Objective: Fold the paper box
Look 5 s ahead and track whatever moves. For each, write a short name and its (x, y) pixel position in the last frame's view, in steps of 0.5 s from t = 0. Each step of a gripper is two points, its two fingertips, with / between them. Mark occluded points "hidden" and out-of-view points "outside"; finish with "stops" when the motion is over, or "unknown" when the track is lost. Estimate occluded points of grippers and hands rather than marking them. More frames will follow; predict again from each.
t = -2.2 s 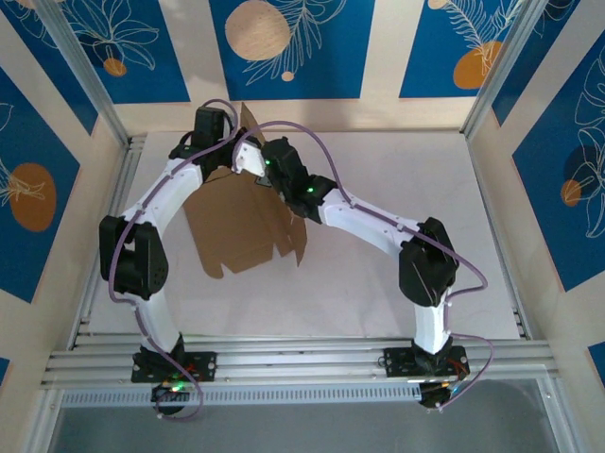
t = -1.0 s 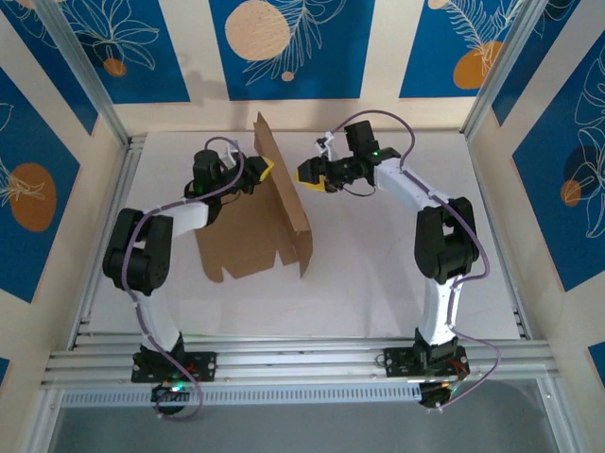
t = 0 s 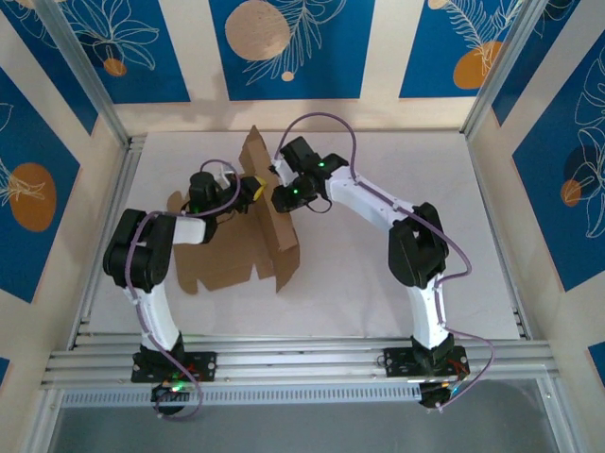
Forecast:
brown cardboard box: (240, 219) (238, 218) (236, 216) (237, 215) (251, 213) (264, 211) (274, 210) (278, 211) (280, 209) (277, 205) (275, 206)
robot's left gripper: (266, 183)/(266, 183) (264, 180)/(264, 180) (263, 174)/(263, 174) (263, 175)/(263, 175) (259, 182)/(261, 169) (245, 220)/(249, 215) (251, 231)/(254, 227) (250, 230)/(253, 227) (248, 227)/(251, 223) (249, 200)/(257, 190) (272, 168)/(278, 156)
robot's right gripper: (277, 207)/(284, 204) (271, 208)/(286, 204) (267, 209)/(279, 209) (267, 213)/(276, 214) (285, 209)/(294, 208) (298, 202)/(305, 197) (269, 224)/(283, 215) (271, 223)/(287, 221) (281, 204)/(305, 197) (295, 198)/(315, 192) (294, 198)/(313, 192)

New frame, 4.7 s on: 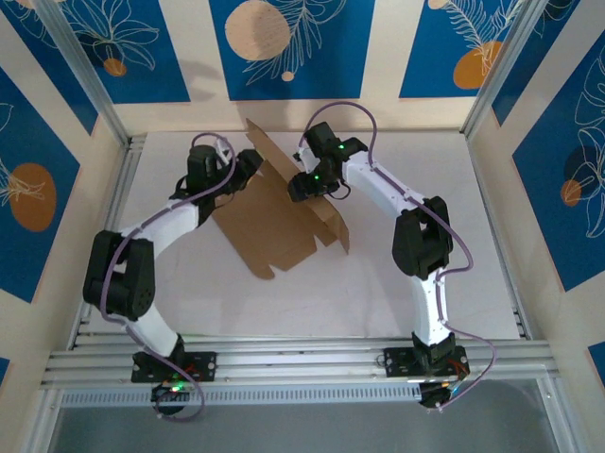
brown cardboard box: (275, 204) (274, 207) (271, 210) (271, 216) (270, 221) (269, 226) (267, 229) (263, 228) (256, 228) (250, 232) (255, 229)
robot's left gripper: (257, 169)/(265, 158) (274, 171)/(280, 159) (284, 166)/(284, 164) (280, 172)/(280, 172) (273, 179)/(273, 179) (273, 183)/(273, 183) (261, 183)/(261, 183) (260, 180)/(260, 180) (249, 176)/(249, 175) (249, 181)/(249, 181) (254, 186)/(255, 186)
robot's right gripper: (294, 198)/(313, 192) (294, 199)/(312, 193) (294, 199)/(310, 193) (298, 184)/(316, 178) (304, 242)/(321, 249) (309, 214)/(324, 222) (300, 180)/(315, 186) (315, 228)/(329, 233) (312, 210)/(325, 214) (303, 207)/(317, 211) (308, 207)/(322, 212)

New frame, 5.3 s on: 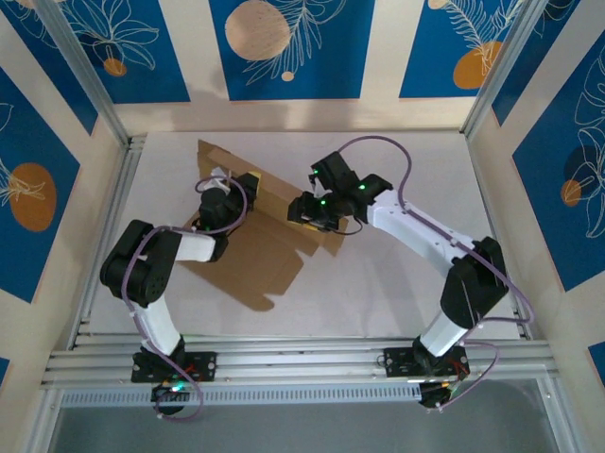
brown cardboard box: (257, 227) (260, 216) (261, 224) (263, 224) (264, 224) (264, 224) (265, 224) (266, 223) (259, 217) stops
robot's left gripper: (259, 175)/(259, 175) (256, 175)/(256, 175) (256, 187)/(256, 187) (257, 196)/(257, 195) (260, 194)/(260, 194) (261, 194)/(261, 194) (257, 192)/(257, 192) (254, 191)/(254, 191) (257, 173)/(257, 173) (251, 174)/(251, 174) (248, 182)/(248, 182)
robot's right gripper: (290, 220)/(304, 224) (285, 213)/(292, 213) (282, 219)/(291, 218) (310, 220)/(320, 224) (303, 226)/(318, 232) (299, 223)/(315, 230) (297, 212)/(307, 220) (300, 209)/(303, 213) (321, 194)/(339, 203) (321, 231)/(337, 235) (312, 216)/(331, 223)

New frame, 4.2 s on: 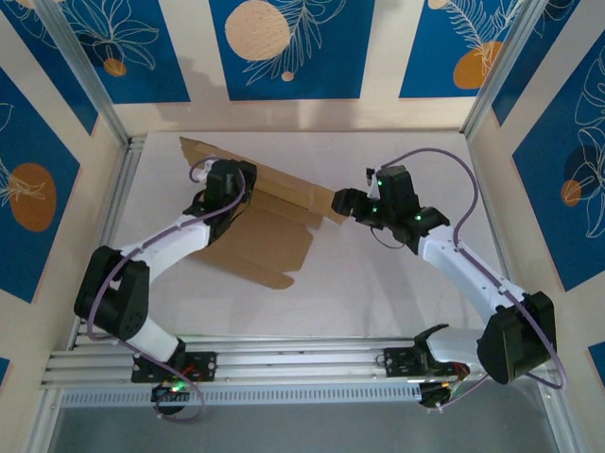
brown cardboard box: (255, 213) (257, 215) (259, 218) (261, 220) (260, 222) (259, 221) (253, 224) (250, 223) (247, 223) stops
robot's left gripper: (253, 166)/(253, 166) (249, 180)/(249, 180) (245, 181)/(245, 181) (242, 176)/(242, 176) (239, 178)/(239, 178) (239, 180)/(239, 180) (238, 181)/(238, 181) stops
robot's right gripper: (334, 201)/(353, 208) (314, 226)/(331, 231) (318, 215)/(337, 221) (325, 218)/(339, 222) (324, 202)/(337, 208) (322, 196)/(324, 198) (307, 198)/(313, 202) (301, 197)/(306, 204) (297, 192)/(302, 201) (295, 192)/(299, 202) (292, 188)/(294, 199)

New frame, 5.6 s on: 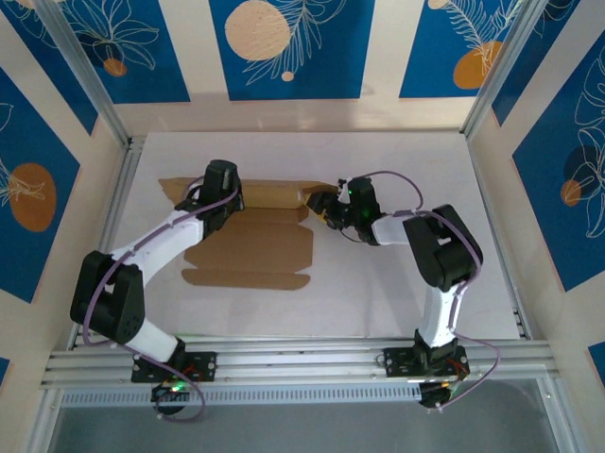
brown cardboard box: (247, 230) (247, 230) (248, 229) (249, 226) (249, 226) (251, 222) (251, 218) (253, 215) (254, 213) (250, 217) (250, 218)
robot's right gripper: (306, 202)/(315, 211) (312, 223)/(321, 226) (306, 215)/(316, 218) (292, 207)/(298, 209) (303, 207)/(320, 212) (304, 203)/(322, 207) (300, 196)/(310, 200) (296, 192)/(302, 197) (279, 188)/(286, 194) (308, 196)/(318, 201) (302, 193)/(308, 193)

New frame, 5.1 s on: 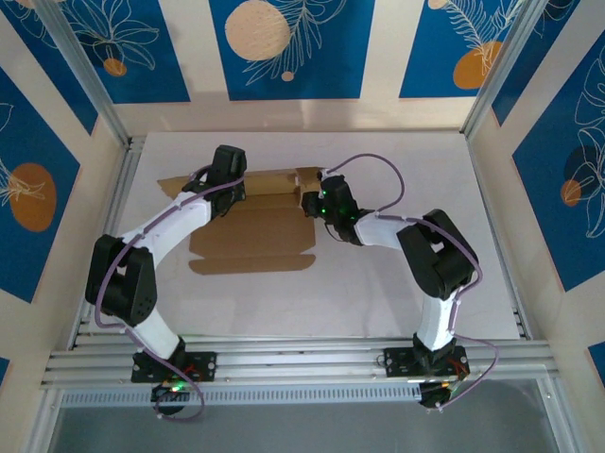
brown cardboard box: (250, 218) (250, 217) (251, 214) (251, 215) (251, 213) (251, 209) (250, 205) (247, 208) (247, 211) (248, 209) (250, 205)
robot's left gripper: (236, 176)/(236, 176) (235, 176)/(235, 176) (235, 177)/(235, 177) (236, 177)/(236, 176) (236, 177)/(236, 177) (237, 178)/(237, 178) (233, 177)/(233, 177) (230, 171)/(230, 171) (230, 172)/(230, 172) (233, 168)/(233, 168) (239, 163)/(239, 162)
robot's right gripper: (306, 196)/(310, 196) (298, 197)/(301, 197) (285, 200)/(291, 201) (301, 195)/(306, 196) (304, 188)/(307, 190) (297, 186)/(300, 189) (289, 180)/(293, 183) (286, 194)/(292, 196) (319, 177)/(334, 176) (317, 175)/(335, 162) (320, 180)/(329, 173)

